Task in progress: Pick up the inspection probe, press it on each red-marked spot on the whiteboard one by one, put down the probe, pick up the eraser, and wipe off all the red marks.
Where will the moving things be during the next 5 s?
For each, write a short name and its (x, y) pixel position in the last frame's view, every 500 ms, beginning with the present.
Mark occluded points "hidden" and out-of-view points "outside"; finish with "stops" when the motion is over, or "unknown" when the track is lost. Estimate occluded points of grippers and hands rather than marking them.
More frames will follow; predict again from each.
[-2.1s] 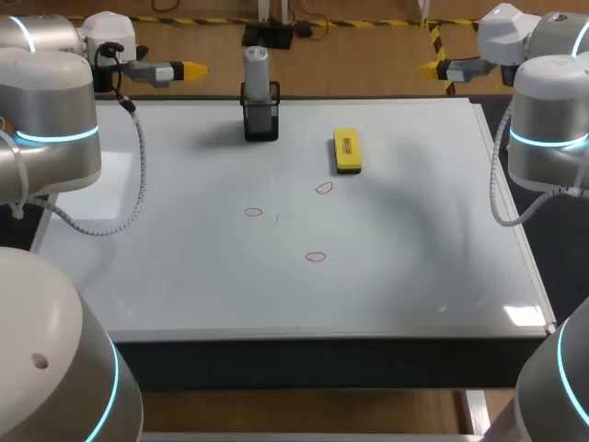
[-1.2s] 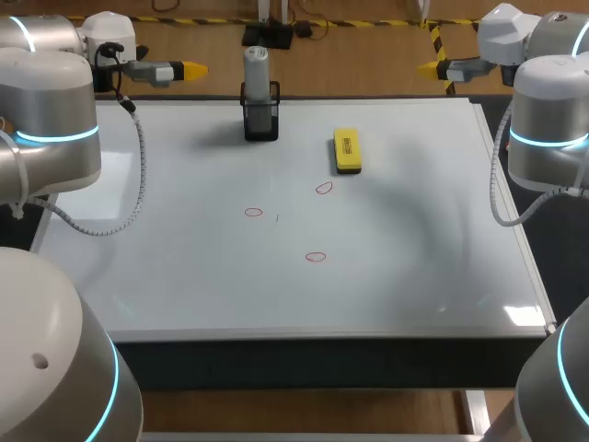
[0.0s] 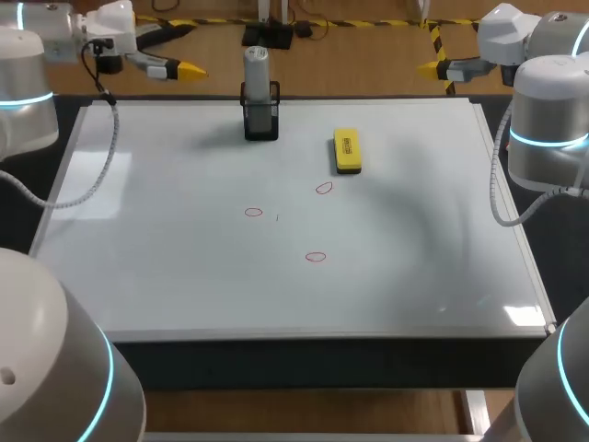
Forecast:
gray inspection probe: (259, 89) (259, 89) (259, 89) (259, 89) (259, 89) (259, 89) (259, 89) (257, 87) (257, 83) (257, 76) (257, 69)
robot's left gripper: (199, 47) (221, 53) (239, 60) (256, 56) (265, 61) (269, 62) (271, 64) (267, 67) (272, 63) (271, 56) (268, 46)

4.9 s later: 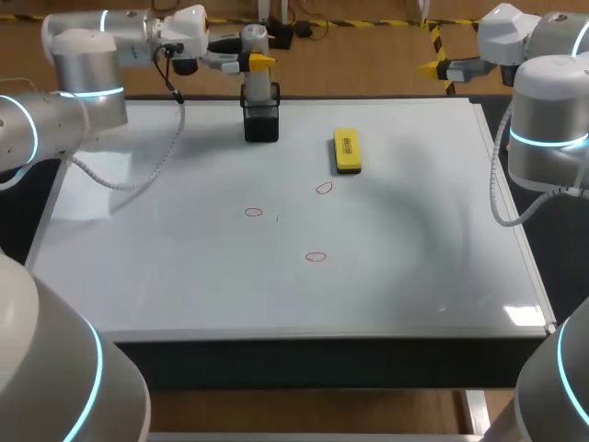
gray inspection probe: (258, 71) (256, 61) (254, 52) (248, 46) (229, 51) (205, 65) (187, 80) (173, 96) (165, 105) stops
robot's left gripper: (268, 48) (267, 38) (265, 28) (260, 19) (240, 27) (216, 43) (192, 61) (173, 77) stops
robot's right gripper: (446, 49) (446, 49) (446, 49) (446, 49) (446, 49) (446, 49) (446, 49) (446, 49) (446, 49) (446, 49) (423, 59)

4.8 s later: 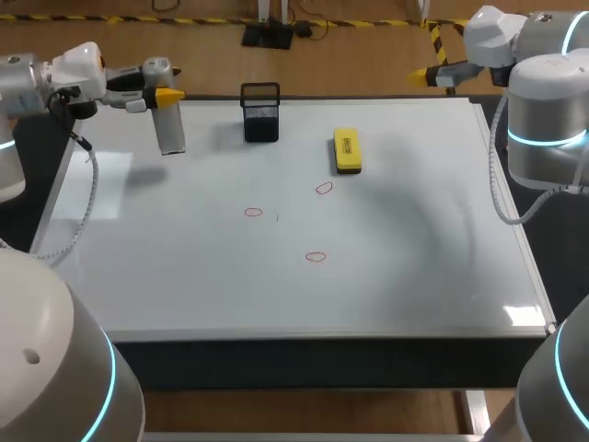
robot's right gripper: (432, 53) (414, 67) (391, 79) (370, 90) (363, 106) (361, 113) (361, 114) (355, 131) (352, 141) (348, 145) (348, 147)

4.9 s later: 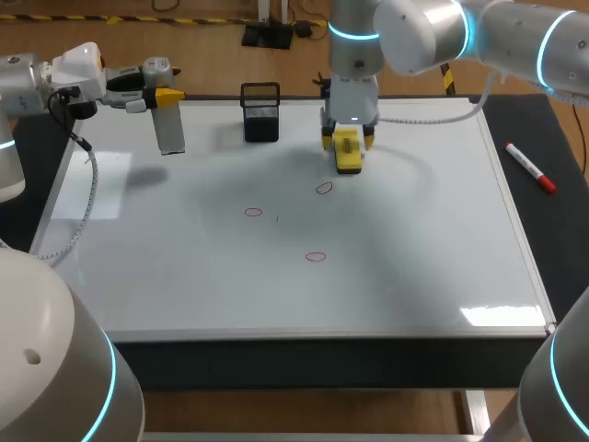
gray inspection probe: (165, 105) (165, 105) (165, 105) (165, 105) (165, 105) (172, 109) (192, 120) (232, 138) (249, 152) (250, 163) (252, 167)
yellow whiteboard eraser: (347, 150) (361, 144) (386, 145) (422, 156) (440, 162) stops
robot's left gripper: (174, 81) (174, 81) (174, 81) (174, 81) (174, 81) (174, 81) (205, 97) (247, 116) (260, 131) (262, 142) (264, 147)
robot's right gripper: (348, 146) (352, 142) (387, 141) (428, 153) (443, 159) stops

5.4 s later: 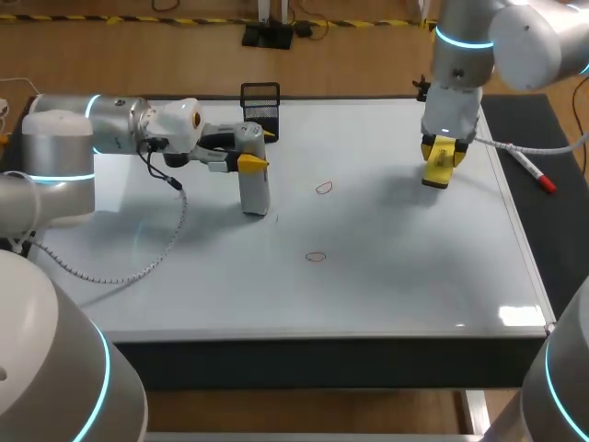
gray inspection probe: (252, 168) (250, 165) (245, 157) (207, 137) (163, 126) (142, 125) stops
yellow whiteboard eraser: (440, 162) (440, 162) (440, 162) (440, 162) (440, 162) (438, 162) (418, 164) (362, 177) (301, 192) (251, 200) (233, 205)
robot's left gripper: (264, 148) (265, 148) (256, 136) (217, 113) (168, 101) (150, 101) stops
robot's right gripper: (443, 159) (443, 159) (443, 159) (443, 159) (443, 159) (443, 159) (421, 158) (358, 175) (298, 187) (248, 194) (230, 199)

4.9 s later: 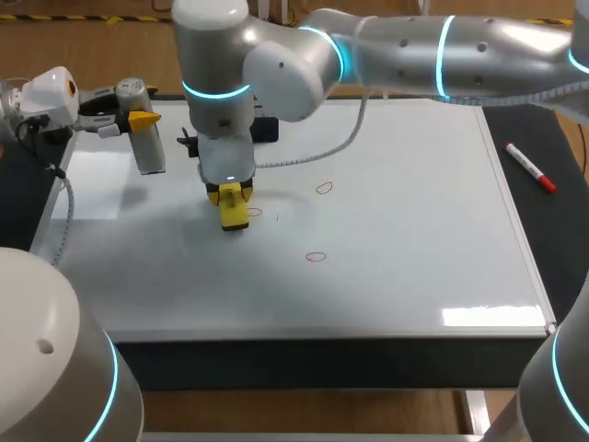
gray inspection probe: (142, 126) (142, 126) (142, 126) (142, 126) (142, 126) (142, 126) (142, 126) (142, 126) (142, 126) (145, 126) (163, 124)
yellow whiteboard eraser: (233, 204) (233, 206) (247, 205) (260, 204) (271, 197) (298, 171) (347, 156) (392, 157) (437, 158) stops
robot's left gripper: (150, 101) (150, 101) (150, 101) (150, 101) (150, 101) (150, 101) (150, 101) (150, 101) (150, 101) (150, 101) (170, 100)
robot's right gripper: (232, 198) (232, 200) (242, 201) (262, 199) (268, 195) (293, 165) (352, 147) (411, 151) (441, 155) stops

